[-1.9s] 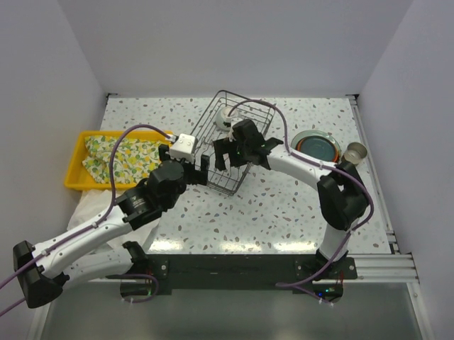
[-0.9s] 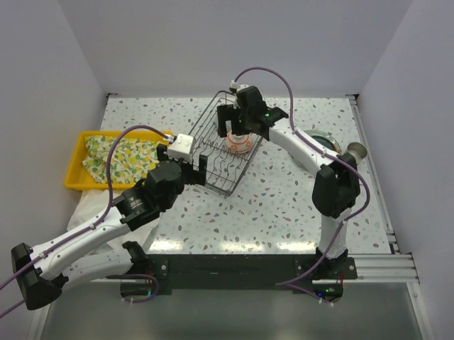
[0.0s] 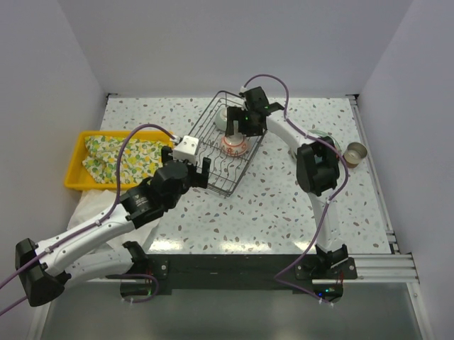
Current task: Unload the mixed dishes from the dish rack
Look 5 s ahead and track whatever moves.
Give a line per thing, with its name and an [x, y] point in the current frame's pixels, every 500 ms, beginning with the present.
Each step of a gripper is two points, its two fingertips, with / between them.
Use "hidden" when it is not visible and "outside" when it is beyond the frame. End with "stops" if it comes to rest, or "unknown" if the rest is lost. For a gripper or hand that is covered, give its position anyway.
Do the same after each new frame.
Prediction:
orange and white patterned bowl: [235, 145] [233, 144] [232, 143] [231, 142] [231, 142] [230, 142] [229, 141] [227, 135] [232, 135] [240, 138] [238, 143]
robot's left gripper: [182, 158]/[208, 166] [182, 158]/[207, 166] [182, 158]/[207, 165] [182, 159]/[208, 166] [184, 159]/[209, 167] [184, 160]/[209, 168] [184, 160]/[209, 168] [184, 160]/[209, 167] [184, 159]/[209, 167] [183, 155]/[207, 159] [186, 141]/[207, 149]
robot's right gripper: [226, 135]/[246, 136] [227, 133]/[246, 134] [231, 126]/[250, 129] [231, 132]/[249, 134] [227, 134]/[244, 138] [227, 134]/[242, 140] [228, 133]/[241, 139] [229, 128]/[240, 132] [234, 127]/[246, 128] [239, 135]/[253, 129] [241, 146]/[254, 134]

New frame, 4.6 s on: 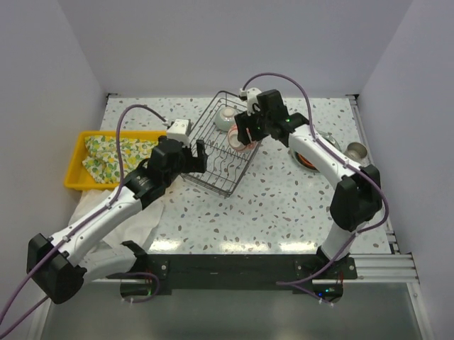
orange and white patterned bowl: [241, 139] [238, 144] [232, 151] [231, 149] [230, 149] [229, 150] [228, 151] [222, 149] [219, 145] stops
robot's left gripper: [183, 152]/[206, 156] [190, 137]/[209, 147] [210, 127]/[214, 149] [218, 137]/[218, 150] [222, 148]/[220, 155] [222, 151]/[220, 157] [222, 152]/[220, 157] [218, 151]/[217, 155] [220, 149]/[219, 152] [222, 148]/[221, 150] [220, 152]/[221, 154]
robot's right gripper: [240, 137]/[255, 130] [241, 148]/[253, 136] [238, 156]/[247, 142] [236, 154]/[244, 138] [235, 155]/[241, 138] [235, 157]/[241, 140] [233, 158]/[239, 141] [229, 156]/[233, 138] [224, 152]/[228, 134] [228, 152]/[235, 127] [237, 140]/[248, 115]

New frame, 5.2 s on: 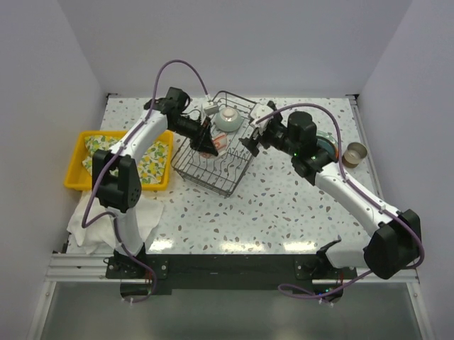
orange and white patterned bowl: [215, 144] [218, 147] [228, 151] [237, 154] [246, 155] [260, 156] [299, 169] [324, 180] [328, 184] stops
robot's left gripper: [219, 152]/[219, 153] [223, 157]/[224, 161] [229, 173]/[229, 177] [239, 172]/[239, 177] [240, 171]/[240, 175] [239, 157]/[242, 183] [216, 148]/[232, 171] [196, 159]/[217, 175] [187, 160]/[209, 175] stops
robot's right gripper: [240, 138]/[255, 114] [254, 130]/[278, 122] [258, 126]/[279, 125] [238, 154]/[256, 151] [250, 154]/[250, 154] [266, 152]/[267, 151] [316, 168]/[317, 168] [336, 191]/[336, 192] [337, 192]/[340, 196] [338, 180]/[351, 196] [308, 140]/[335, 145]

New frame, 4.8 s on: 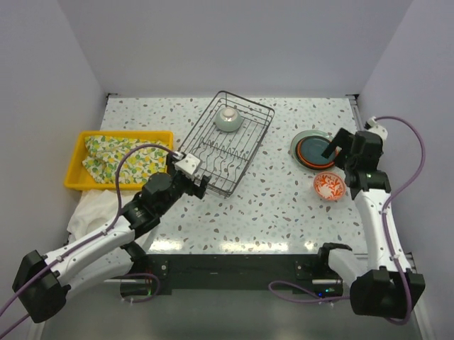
pale green bowl: [228, 119] [228, 119] [228, 119] hidden hidden hidden hidden [229, 120] hidden hidden [245, 128]
robot's left gripper: [189, 160]/[210, 175] [180, 161]/[203, 174] [159, 159]/[185, 165] [155, 160]/[180, 165] [155, 160]/[180, 165] [156, 160]/[181, 165] [157, 161]/[182, 166] [158, 161]/[183, 166] [160, 160]/[184, 167] [164, 161]/[189, 167] [184, 146]/[207, 153]
robot's right gripper: [328, 149]/[352, 161] [269, 131]/[293, 120] [230, 130]/[245, 111] [221, 134]/[230, 113] [224, 132]/[231, 112] [224, 131]/[231, 110] [225, 128]/[228, 114] [224, 131]/[229, 116] [219, 128]/[229, 114] [225, 130]/[240, 122] [237, 124]/[252, 123]

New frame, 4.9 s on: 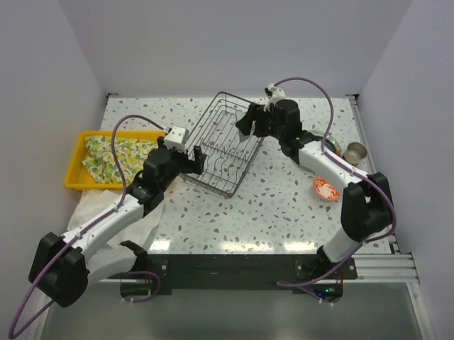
pale green bowl: [246, 127] [239, 132] [230, 131] [228, 136] [226, 142] [223, 143] [221, 145] [220, 150] [222, 152] [230, 156] [275, 160]
robot's left gripper: [182, 148]/[205, 154] [197, 139]/[217, 144] [208, 142]/[221, 146] [219, 143]/[224, 143] [221, 142]/[221, 142] [219, 142]/[220, 143] [207, 140]/[208, 141] [206, 144]/[208, 145] [208, 146]/[210, 147] [205, 146]/[214, 149] [177, 149]/[203, 157]
robot's right gripper: [237, 124]/[252, 123] [242, 127]/[251, 130] [238, 127]/[243, 130] [238, 133]/[240, 136] [236, 140]/[240, 141] [236, 146]/[244, 145] [233, 147]/[254, 143] [234, 157]/[251, 154] [234, 153]/[243, 152] [243, 152]/[244, 152] [287, 154]/[288, 154]

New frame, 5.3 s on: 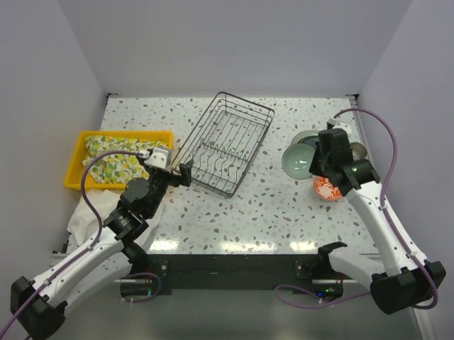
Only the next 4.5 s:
pale green bowl: [299, 161] [328, 175] [329, 181] stops
robot's left gripper: [165, 151]/[192, 159] [162, 149]/[189, 156] [161, 148]/[189, 155] [161, 147]/[189, 155] [162, 147]/[189, 155] [162, 147]/[189, 155] [162, 147]/[189, 155] [164, 151]/[190, 157] [144, 161]/[172, 167] [110, 174]/[140, 177]
robot's right gripper: [316, 165]/[316, 165] [340, 184]/[341, 184] [340, 193]/[340, 193] [336, 189]/[344, 195] [339, 189]/[344, 193] [341, 193]/[341, 193] [337, 191]/[340, 194] [328, 165]/[352, 176] [324, 170]/[353, 174] [340, 184]/[371, 187]

